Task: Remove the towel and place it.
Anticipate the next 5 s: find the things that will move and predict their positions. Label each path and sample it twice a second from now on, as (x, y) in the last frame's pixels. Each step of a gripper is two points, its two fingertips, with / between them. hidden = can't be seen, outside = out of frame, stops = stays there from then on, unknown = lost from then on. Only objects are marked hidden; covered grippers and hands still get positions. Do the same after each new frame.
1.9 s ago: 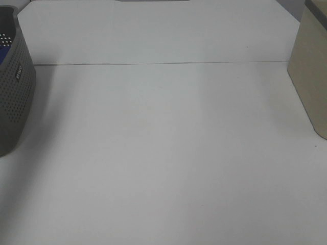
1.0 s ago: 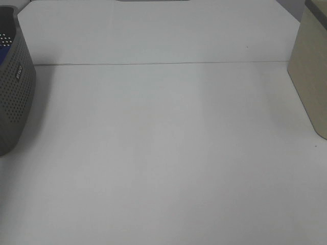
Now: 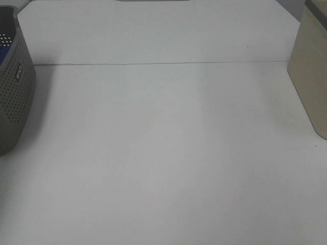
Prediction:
blue towel: (3, 53) (3, 53) (3, 53) (3, 53) (3, 54) (12, 44) (28, 35) (46, 39) (60, 41) (62, 42) (63, 43)
right gripper: outside outside outside outside outside outside (291, 80)/(300, 69) (214, 29)/(228, 19) (140, 19)/(149, 10) (94, 28)/(106, 16) (95, 63)/(108, 43)

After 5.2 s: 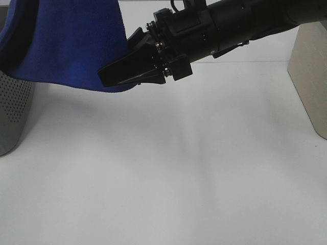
blue towel: (63, 44) (63, 46) (63, 44) (72, 36) (90, 41) (110, 50) (178, 57) (204, 55) (182, 55) (164, 50) (152, 45)
right gripper: (101, 79)/(112, 57) (103, 76)/(107, 69) (105, 72)/(106, 69) (134, 51)/(133, 48) outside outside outside outside outside outside outside

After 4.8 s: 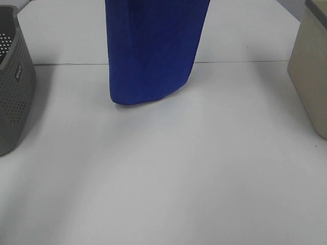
blue towel: (153, 47) (151, 42) (156, 37) (167, 40) (166, 39) (168, 40) (172, 41) (165, 39) (155, 44) (158, 53) (160, 68)

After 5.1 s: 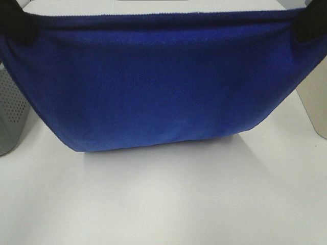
blue towel: (160, 72) (162, 131) (162, 152) (162, 169) (158, 173) stops
left gripper: (35, 36)/(32, 41) (35, 124)/(31, 130) outside outside outside outside outside outside outside outside outside
right gripper: (294, 32)/(298, 38) (288, 120)/(293, 127) outside outside outside outside outside outside outside outside outside

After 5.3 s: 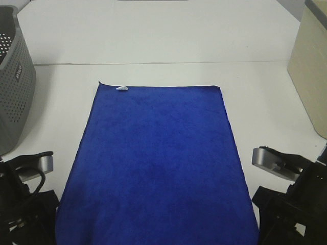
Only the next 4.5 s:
left gripper: outside (50, 216)/(5, 216) (42, 176)/(0, 176) (47, 124)/(0, 127) (37, 75)/(0, 81) (50, 50)/(20, 61) (85, 35)/(53, 50) (100, 56)/(72, 70) (104, 72)/(77, 84) (100, 84)/(72, 93)
right gripper: outside (273, 174)/(325, 180) (269, 146)/(320, 153) (255, 105)/(303, 116) (256, 51)/(300, 67) (259, 26)/(296, 45) (242, 32)/(274, 48) (229, 55)/(257, 68) (223, 78)/(250, 88) (220, 90)/(243, 99)

